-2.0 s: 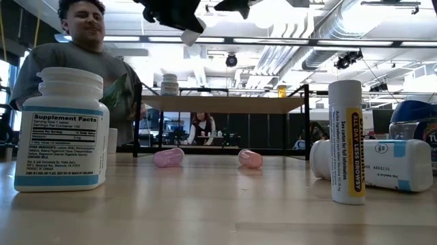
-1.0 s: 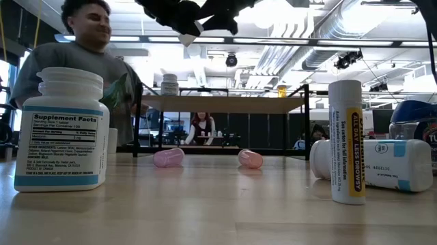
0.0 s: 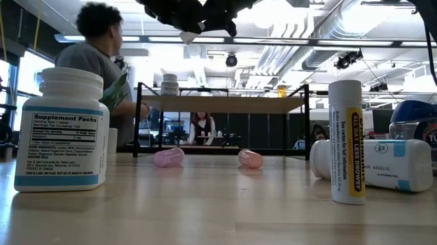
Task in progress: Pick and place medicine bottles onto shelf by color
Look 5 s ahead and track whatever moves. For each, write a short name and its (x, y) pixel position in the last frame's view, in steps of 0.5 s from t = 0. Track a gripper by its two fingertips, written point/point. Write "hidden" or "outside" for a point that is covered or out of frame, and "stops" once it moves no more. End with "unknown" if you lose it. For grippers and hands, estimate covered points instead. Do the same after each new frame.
small white bottle: (193, 33) (195, 36) (207, 45) (241, 64) (251, 70) (255, 75) (259, 80) (259, 86) (259, 89) stops
robot's left gripper: (193, 27)/(199, 31) (192, 26)/(201, 30) (188, 24)/(201, 27) (185, 26)/(197, 29) (191, 46)/(202, 44) (189, 54)/(200, 50) (189, 54)/(200, 51) stops
robot's right gripper: (193, 22)/(196, 29) (194, 23)/(196, 30) (203, 35)/(205, 41) (242, 57)/(245, 60) (252, 64)/(255, 66) (268, 67)/(271, 70) (262, 76)/(265, 79) (256, 82)/(259, 85) (256, 86)/(259, 89) (256, 79)/(262, 84) (261, 63)/(265, 69)

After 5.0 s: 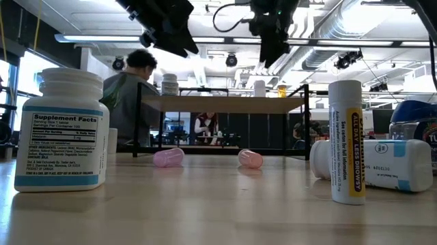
robot's left gripper: (186, 55)/(197, 53) (171, 64)/(180, 63) (174, 62)/(180, 58) (174, 57)/(179, 52) (174, 53)/(177, 48) (174, 53)/(178, 47) (171, 56)/(181, 45) (167, 49)/(178, 33) (164, 43)/(175, 25) stops
robot's right gripper: (261, 61)/(266, 67) (270, 42)/(272, 52) (274, 30)/(277, 42) (277, 13)/(279, 30) outside/(286, 18) (379, 20)/(366, 40) (425, 32)/(397, 53) outside/(412, 63) outside/(407, 90) outside/(397, 114) outside/(400, 131)

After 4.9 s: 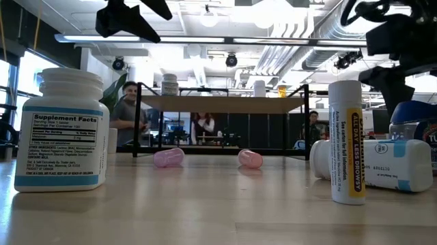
Tums bottle with blue lid: (419, 137) (419, 136) (380, 82) (332, 59) (295, 52) (285, 68) (281, 81) stops
robot's left gripper: (164, 43)/(175, 25) (164, 43)/(175, 25) (167, 48)/(179, 34) (171, 57)/(182, 46) (172, 60)/(183, 51) (172, 61)/(183, 51) (171, 61)/(183, 51) (171, 61)/(183, 52) (171, 61)/(183, 52) (171, 61)/(183, 51) (170, 54)/(176, 39)
robot's right gripper: outside/(398, 129) (435, 129)/(410, 131) (387, 71)/(377, 81) (325, 46)/(327, 57) (295, 43)/(298, 50) (283, 61)/(284, 65) (283, 78)/(282, 79) (287, 77)/(285, 80) (287, 79)/(286, 83) (285, 76)/(284, 80) (278, 52)/(278, 57)

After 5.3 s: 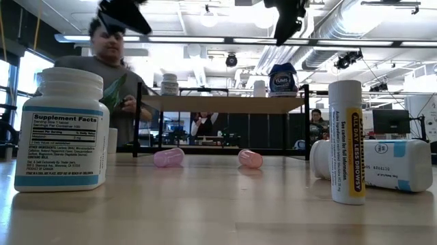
uncapped white supplement bottle with teal stripes: (63, 130) (63, 130) (63, 130) (63, 130) (65, 131) (94, 105) (166, 64) (180, 54) (175, 55) (171, 63) (167, 73)
robot's left gripper: (156, 37)/(155, 13) (121, 31)/outside (126, 76)/(107, 53) (123, 91)/(102, 71) (123, 106)/(105, 95) (142, 88)/(134, 77) (183, 52)/(186, 40) (180, 42)/(186, 35) (171, 50)/(177, 45) (162, 43)/(168, 36) (162, 59)/(168, 54)
robot's right gripper: (275, 39)/(277, 46) (272, 22)/(274, 32) (272, 18)/(274, 29) (271, 18)/(273, 29) (270, 17)/(273, 29) (270, 20)/(273, 30) (270, 20)/(274, 30) (270, 22)/(274, 31) (271, 22)/(273, 31) (272, 25)/(276, 33) (272, 25)/(278, 33)

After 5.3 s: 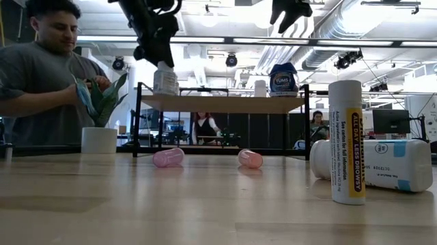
robot's left gripper: (165, 71)/(170, 67) (166, 75)/(170, 72) (166, 76)/(172, 73) (170, 66)/(175, 62) (171, 53)/(176, 48) (176, 46)/(183, 38) (179, 38)/(188, 28) (178, 26)/(187, 13) (175, 21)/(185, 8) (174, 22)/(185, 9) (171, 22)/(181, 9)
robot's right gripper: (271, 25)/(279, 34) (271, 25)/(280, 34) (269, 25)/(279, 34) (272, 31)/(283, 35) (290, 39)/(299, 39) (317, 47)/(326, 51) (336, 55)/(344, 63) (346, 68)/(353, 76) (362, 98)/(366, 104) (354, 91)/(353, 102) (352, 63)/(351, 85)

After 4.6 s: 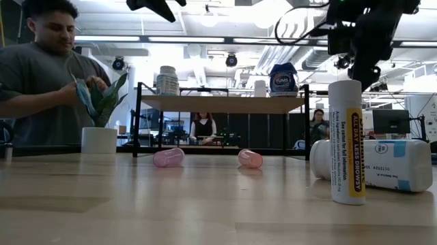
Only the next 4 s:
capped white bottle with light blue marks: (372, 165) (372, 165) (372, 165) (372, 165) (372, 165) (373, 164) (374, 164) (360, 144) (321, 101)
robot's left gripper: (174, 22)/(185, 9) (170, 19)/(179, 6) (163, 25)/(169, 9) (149, 41)/(153, 24) (133, 44)/(136, 30) (131, 45)/(133, 31) (129, 46)/(130, 34) (127, 47)/(126, 34) (127, 33)/(125, 14)
robot's right gripper: (355, 83)/(353, 98) (360, 53)/(359, 79) (383, 28)/(386, 68) (336, 59)/(346, 87) (315, 113)/(333, 129) (321, 148)/(340, 157) (317, 162)/(339, 170) (326, 164)/(340, 169) (284, 95)/(297, 106)

